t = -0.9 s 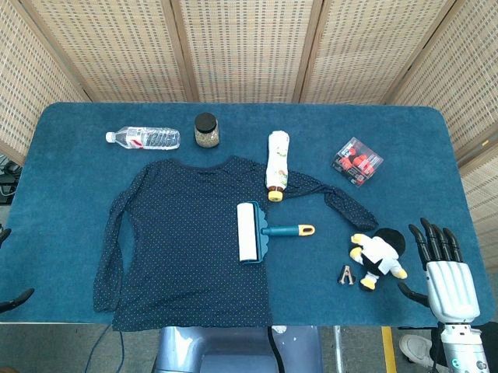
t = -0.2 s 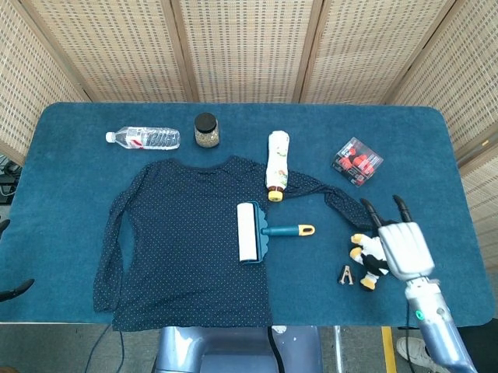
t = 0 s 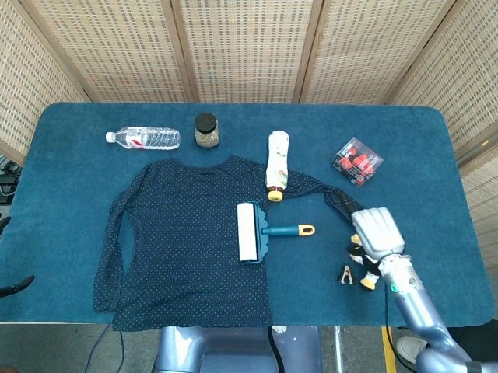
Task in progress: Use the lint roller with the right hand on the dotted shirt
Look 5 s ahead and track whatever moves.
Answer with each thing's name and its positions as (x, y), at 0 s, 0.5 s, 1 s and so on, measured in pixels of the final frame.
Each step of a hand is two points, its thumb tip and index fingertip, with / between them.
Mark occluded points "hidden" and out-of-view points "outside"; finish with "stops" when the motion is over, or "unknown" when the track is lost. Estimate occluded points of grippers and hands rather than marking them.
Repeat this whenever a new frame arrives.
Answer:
teal and white lint roller: (266, 232) (266, 232) (266, 232) (266, 232) (265, 231) (248, 227) (225, 230) (212, 236) (235, 230) (262, 219) (229, 235)
left robot hand: (34, 277)/(10, 218) (33, 273)/(9, 214) (34, 272)/(11, 214) (34, 271)/(11, 213) (33, 270)/(10, 213) (36, 271)/(14, 212) (33, 269)/(11, 210) (32, 266)/(9, 208) (35, 266)/(14, 208) stops
right robot hand: (349, 250)/(338, 193) (286, 251)/(275, 207) (289, 246)/(279, 214) (289, 242)/(281, 218) (288, 238)/(282, 221) (270, 229)/(264, 214) (242, 226)/(235, 214) (226, 227)/(219, 218) (250, 221)/(243, 213) (276, 214)/(271, 205) (243, 228)/(237, 220)

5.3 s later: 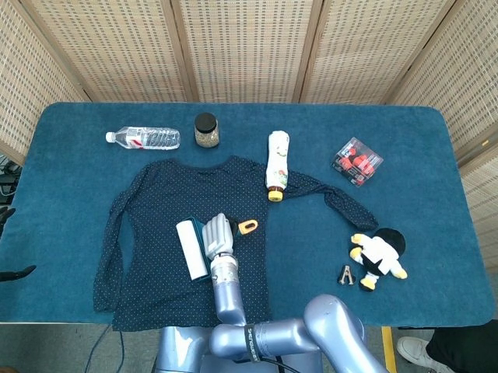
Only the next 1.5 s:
teal and white lint roller: (209, 245) (241, 232) (265, 223) (261, 225)
right robot hand: (223, 236)/(216, 228) (256, 225)/(250, 216) (278, 219)/(273, 205) (271, 222)/(268, 188)

